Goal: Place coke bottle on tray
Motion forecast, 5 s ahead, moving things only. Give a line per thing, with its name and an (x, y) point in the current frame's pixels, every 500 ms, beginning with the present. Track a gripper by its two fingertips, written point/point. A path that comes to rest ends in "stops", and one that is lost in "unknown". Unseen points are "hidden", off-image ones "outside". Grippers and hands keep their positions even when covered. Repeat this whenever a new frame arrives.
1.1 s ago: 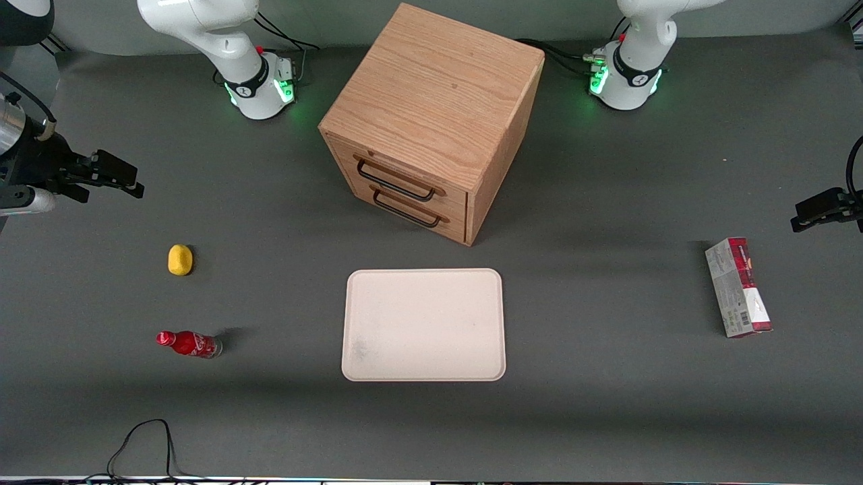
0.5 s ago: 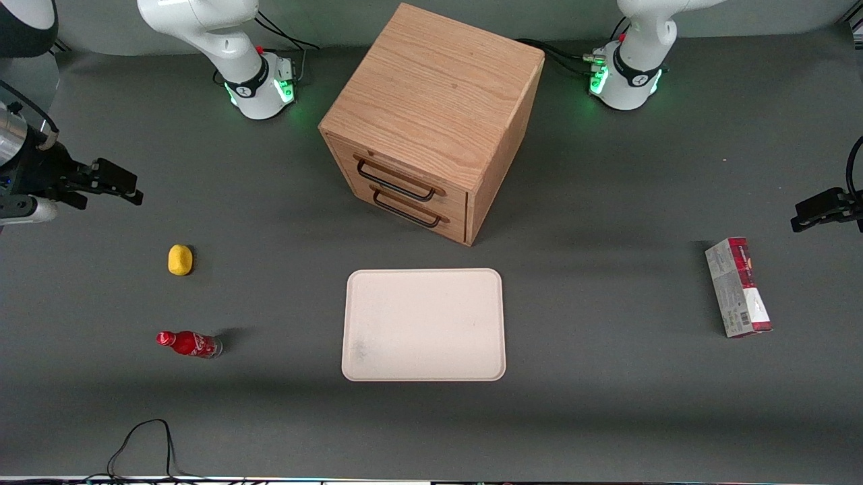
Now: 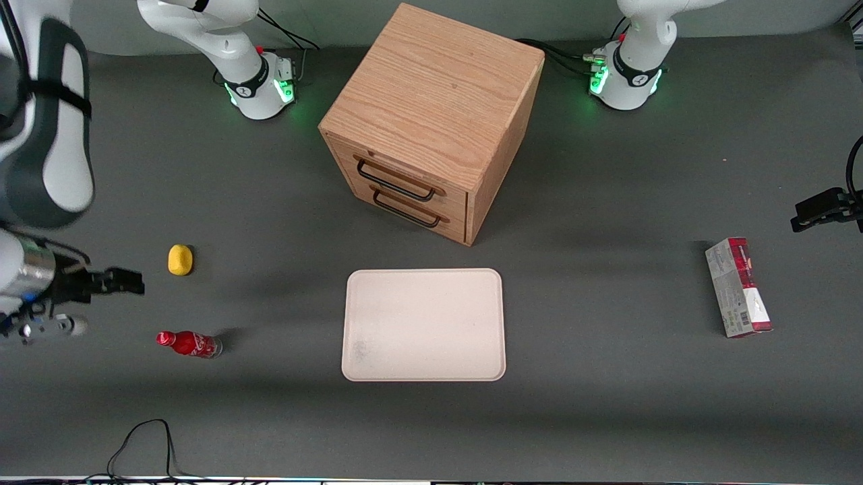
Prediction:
red coke bottle: (191, 345) (191, 345) (191, 345) (191, 345) (192, 333) (199, 261) (286, 266) (347, 314) (365, 344) stops
gripper: (93, 297)/(142, 290) (137, 351)/(179, 345) (149, 348)/(189, 343) (159, 341)/(185, 339) (163, 337)/(177, 334) (167, 255)/(184, 252) (278, 233)/(296, 231) (327, 311)/(342, 309) (351, 336)/(366, 334) (321, 332)/(366, 329) (206, 278)/(255, 280)

